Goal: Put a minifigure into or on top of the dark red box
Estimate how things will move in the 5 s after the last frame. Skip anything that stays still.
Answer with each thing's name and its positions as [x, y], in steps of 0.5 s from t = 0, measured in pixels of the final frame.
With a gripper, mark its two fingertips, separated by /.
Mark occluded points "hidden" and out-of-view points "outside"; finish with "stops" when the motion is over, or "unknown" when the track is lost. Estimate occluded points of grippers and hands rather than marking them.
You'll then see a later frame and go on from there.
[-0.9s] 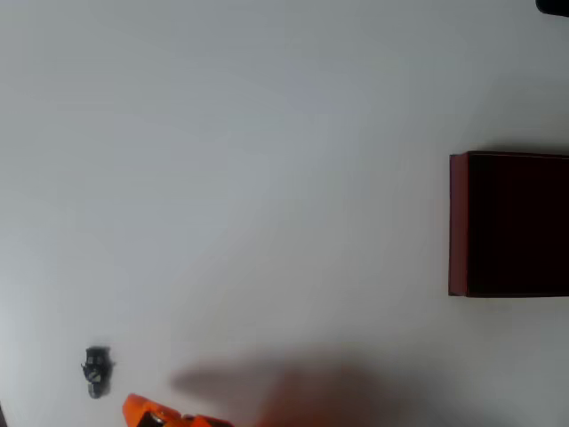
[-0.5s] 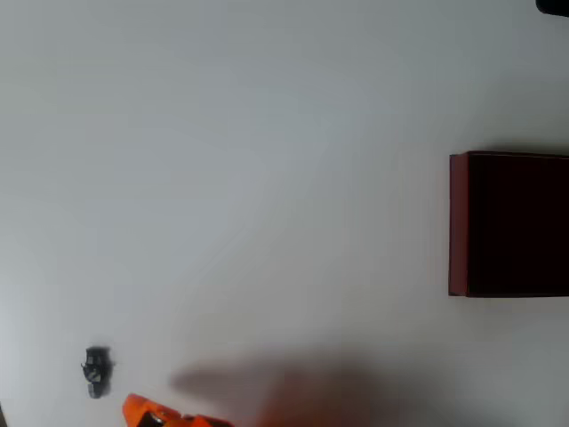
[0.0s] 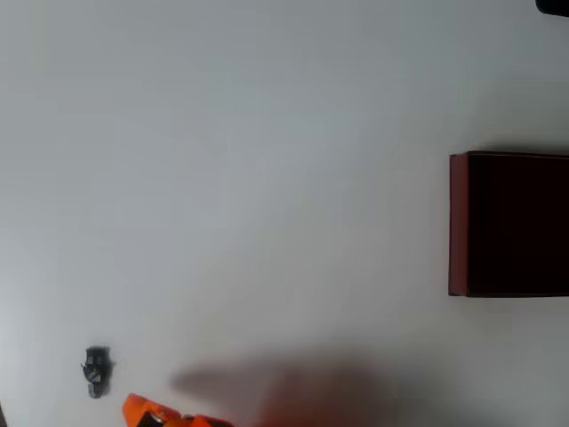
orange robot gripper: [132, 396]/[125, 407] [142, 359]/[136, 367] [144, 363]/[140, 371] [147, 368]/[144, 374] [180, 387]/[172, 390] [147, 389]/[137, 387] [122, 389]/[112, 387] [101, 389]/[90, 387] [116, 383]/[81, 381] [116, 386]/[85, 381] [103, 379]/[84, 379]

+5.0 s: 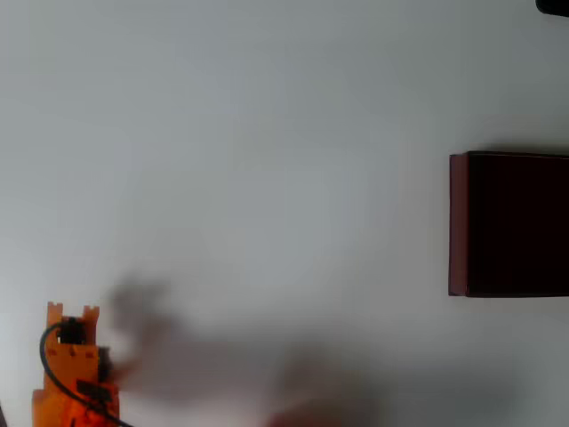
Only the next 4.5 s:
dark minifigure: [96, 372] hidden hidden hidden hidden hidden hidden [533, 230] stops
orange robot gripper: [103, 379]/[84, 379] [100, 374]/[84, 374] [234, 332]/[217, 334] [367, 291]/[350, 294] [500, 249]/[483, 254] [549, 234]/[521, 241] [404, 251]/[386, 254] [273, 278]/[264, 279] [235, 310]/[227, 312] [205, 334]/[197, 338]

